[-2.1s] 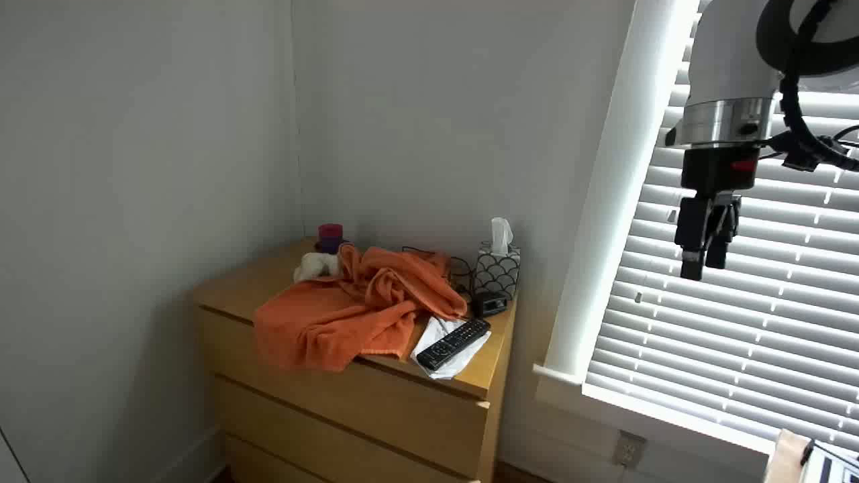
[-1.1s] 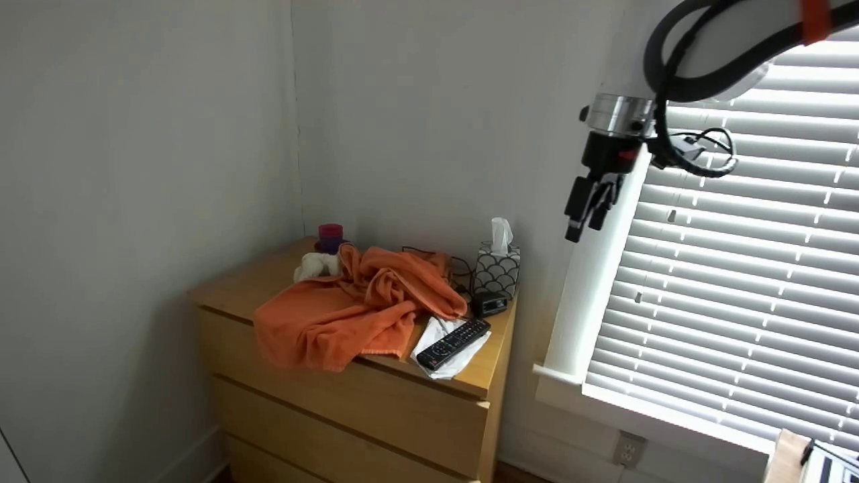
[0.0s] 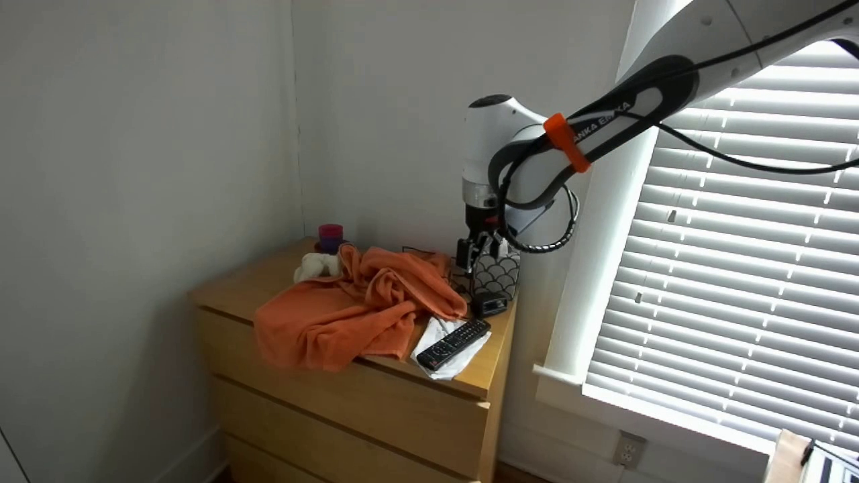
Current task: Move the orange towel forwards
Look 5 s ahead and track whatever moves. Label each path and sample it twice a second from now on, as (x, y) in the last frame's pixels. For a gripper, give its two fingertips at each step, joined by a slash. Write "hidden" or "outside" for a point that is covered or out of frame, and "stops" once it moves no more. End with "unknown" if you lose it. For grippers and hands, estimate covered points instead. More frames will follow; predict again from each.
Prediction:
orange towel: (358, 307) (358, 307) (358, 307) (358, 307) (358, 307) (358, 307) (357, 305) (363, 281) (361, 275) (355, 260) (340, 221)
gripper: (492, 257)/(470, 277) (477, 265)/(454, 287) (475, 262)/(452, 283) (464, 273)/(442, 295) (453, 283)/(438, 299) (441, 283)/(438, 286) (430, 259)/(429, 260) (395, 147)/(394, 148) (394, 139)/(392, 140) (358, 78)/(357, 79) outside

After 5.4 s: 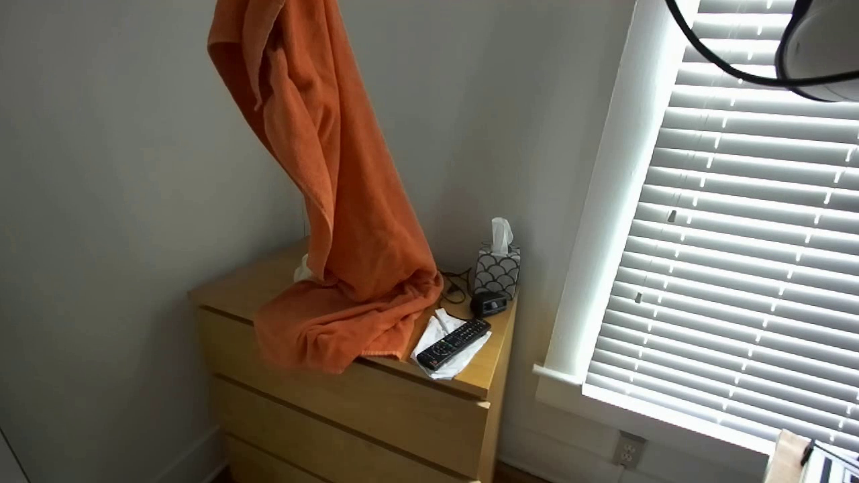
orange towel: (329, 190) (301, 197) (329, 254) (337, 275) (340, 291) (342, 299) (343, 306) (345, 314) stops
gripper: outside outside (330, 60)/(328, 60) (340, 118)/(339, 119) (357, 162)/(356, 162) (374, 189)/(373, 189) (410, 252)/(409, 252) (402, 265)/(401, 266) (408, 286)/(407, 286) (410, 256)/(395, 262) (426, 214)/(398, 219)

